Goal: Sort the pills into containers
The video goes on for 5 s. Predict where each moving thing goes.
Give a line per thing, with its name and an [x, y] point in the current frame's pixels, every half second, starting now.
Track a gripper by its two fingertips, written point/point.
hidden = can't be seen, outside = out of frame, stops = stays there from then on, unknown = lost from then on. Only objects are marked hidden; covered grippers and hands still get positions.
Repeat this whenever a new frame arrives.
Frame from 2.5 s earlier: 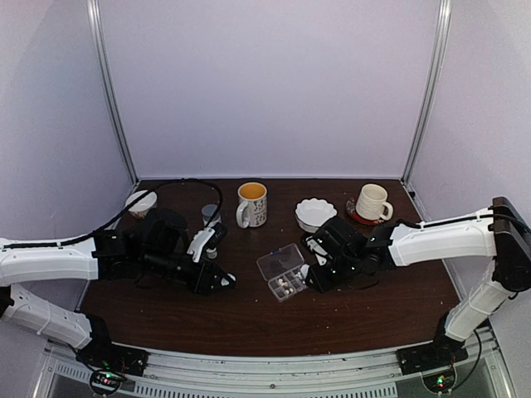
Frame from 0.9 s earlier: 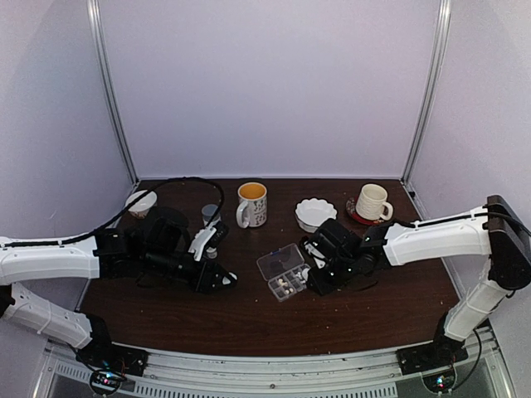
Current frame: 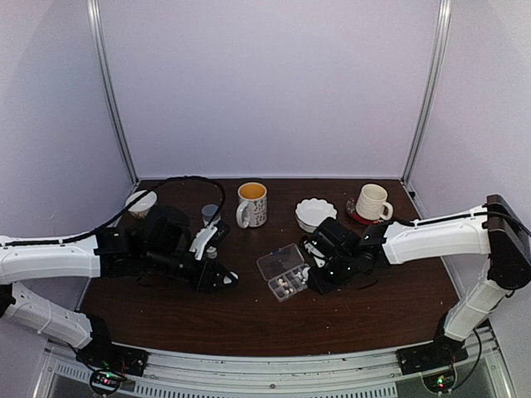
white pill bottle: [314, 270] [314, 270] [314, 270] [316, 272] [318, 273] [318, 272] [326, 251] [337, 224] [343, 206] [340, 202] [313, 233]
white bottle cap: [231, 278] [231, 278] [232, 278] [232, 278] [232, 278] [234, 276] [239, 268] [245, 261] [245, 260] [247, 253] [257, 229]
robot's left gripper: [229, 279]/[235, 282] [230, 279]/[236, 282] [231, 279]/[237, 282] [231, 279]/[237, 283] [231, 279]/[237, 282] [231, 279]/[237, 283] [239, 270]/[245, 272] [244, 263]/[249, 265] [244, 263]/[249, 265] [244, 262]/[249, 264] [256, 236]/[259, 236]
robot's right gripper: [311, 285]/[318, 282] [310, 285]/[317, 281] [311, 284]/[318, 280] [312, 285]/[319, 282] [312, 285]/[319, 282] [312, 284]/[318, 280] [317, 261]/[322, 256] [328, 232]/[332, 225] [327, 218]/[332, 212] [343, 205]/[348, 200] [304, 246]/[307, 237]

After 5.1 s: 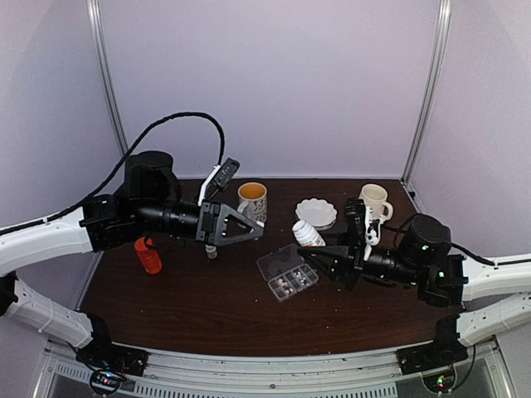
white pill bottle: [309, 237] [284, 248] [285, 246] [287, 245] [283, 253] [279, 262] [282, 254] [275, 261] [268, 268] [259, 278] [254, 277]
white bottle cap: [258, 226] [266, 222] [268, 225] [270, 229] [267, 240] [264, 251] [268, 242] [261, 249] [253, 257] [244, 269] [238, 271]
robot's left gripper: [258, 232]/[261, 231] [268, 230]/[269, 227] [270, 233]/[271, 230] [271, 235]/[271, 233] [267, 242]/[269, 241] [261, 254]/[265, 252] [265, 245]/[270, 244] [269, 242]/[271, 244] [259, 255]/[254, 269] [252, 270]/[245, 287] [246, 261]/[240, 275]
robot's right gripper: [300, 250]/[303, 240] [276, 260]/[279, 249] [277, 258]/[280, 247] [279, 257]/[283, 245] [273, 260]/[277, 249] [270, 269]/[275, 257] [273, 259]/[280, 249] [270, 261]/[274, 251] [261, 280]/[259, 273] [256, 294]/[253, 289] [250, 288]/[248, 286]

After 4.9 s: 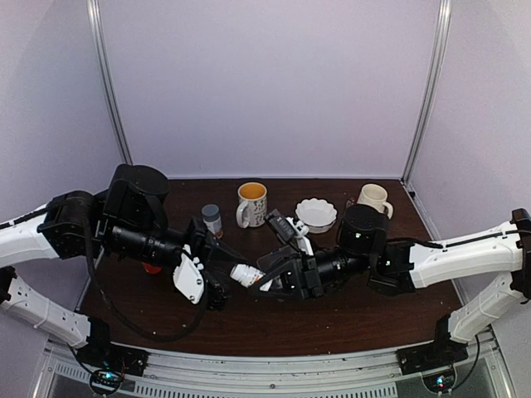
white pill bottle: [254, 279] [258, 269] [278, 260] [293, 262] [289, 263] [286, 265] [283, 266] [281, 269] [273, 266] [265, 264] [260, 273]
white bottle cap: [238, 272] [244, 265] [264, 252] [279, 255] [274, 257] [270, 259] [267, 262] [263, 265] [256, 260] [249, 254] [242, 266]
robot's left gripper: [246, 265]/[239, 279] [251, 254]/[237, 288] [242, 247]/[235, 306] [247, 233]/[257, 256] [263, 257]/[271, 255] [266, 263]/[273, 260] [265, 259]/[270, 256] [264, 264]/[267, 263] [261, 258]/[264, 261] [252, 246]/[247, 262] [247, 256]/[240, 273]
robot's right gripper: [250, 291]/[248, 288] [254, 281]/[254, 277] [272, 273]/[273, 266] [290, 276]/[292, 265] [282, 275]/[286, 263] [277, 274]/[281, 261] [277, 276]/[281, 263] [275, 278]/[278, 266] [270, 278]/[273, 268] [259, 278]/[260, 271] [256, 287]/[254, 283]

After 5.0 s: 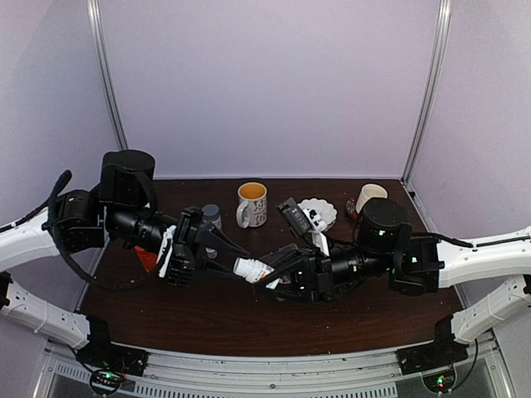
white pill bottle: [260, 274] [265, 279] [269, 270] [277, 262] [290, 256] [298, 246] [296, 249] [301, 243] [294, 257] [286, 265] [294, 267]
white bottle cap: [241, 267] [237, 275] [249, 262] [259, 251] [273, 245] [282, 236] [282, 241] [284, 235] [277, 246] [270, 254] [278, 260]
robot's left gripper: [246, 256]/[240, 274] [245, 268]/[236, 285] [256, 251]/[250, 270] [264, 246]/[259, 263] [275, 246]/[273, 256] [284, 231]/[286, 234] [285, 237]/[286, 238] [285, 236]/[288, 237] [287, 242]/[284, 256] [284, 256]/[267, 291] [243, 222]/[238, 280]
robot's right gripper: [256, 287]/[254, 283] [261, 294]/[259, 287] [266, 288]/[264, 281] [269, 281]/[270, 272] [281, 270]/[286, 258] [292, 252]/[300, 239] [292, 256]/[299, 243] [291, 252]/[298, 240] [287, 270]/[285, 260] [278, 284]/[274, 275] [287, 282]/[288, 272]

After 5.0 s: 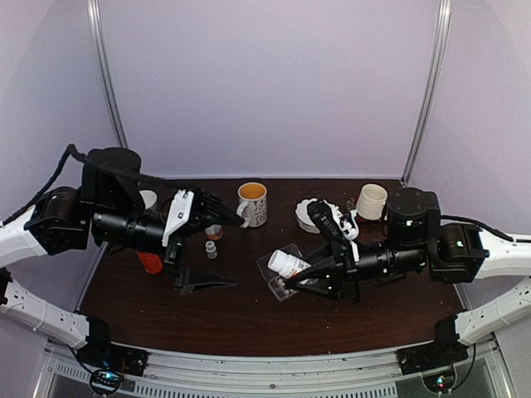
white pill bottle: [294, 267] [307, 257] [291, 261] [293, 256] [291, 257] [289, 258] [284, 256] [277, 266] [275, 276] [293, 276] [295, 274]
white bottle cap: [278, 260] [291, 250] [275, 257] [278, 251] [276, 252] [272, 253] [268, 247] [261, 258] [258, 270] [276, 270] [278, 269]
robot's left gripper: [243, 222]/[238, 280] [253, 227]/[268, 232] [273, 249]/[283, 243] [274, 256]/[285, 250] [275, 254]/[283, 251] [275, 255]/[279, 254] [270, 244]/[271, 250] [264, 254]/[258, 270] [259, 259]/[251, 278] [236, 213]/[232, 271] [253, 235]/[260, 244]
robot's right gripper: [287, 282]/[288, 272] [299, 268]/[302, 256] [284, 270]/[288, 257] [285, 264]/[289, 251] [283, 269]/[288, 257] [283, 270]/[287, 257] [274, 270]/[276, 259] [270, 285]/[270, 275] [265, 295]/[263, 287] [288, 290]/[289, 279] [290, 284]/[294, 271]

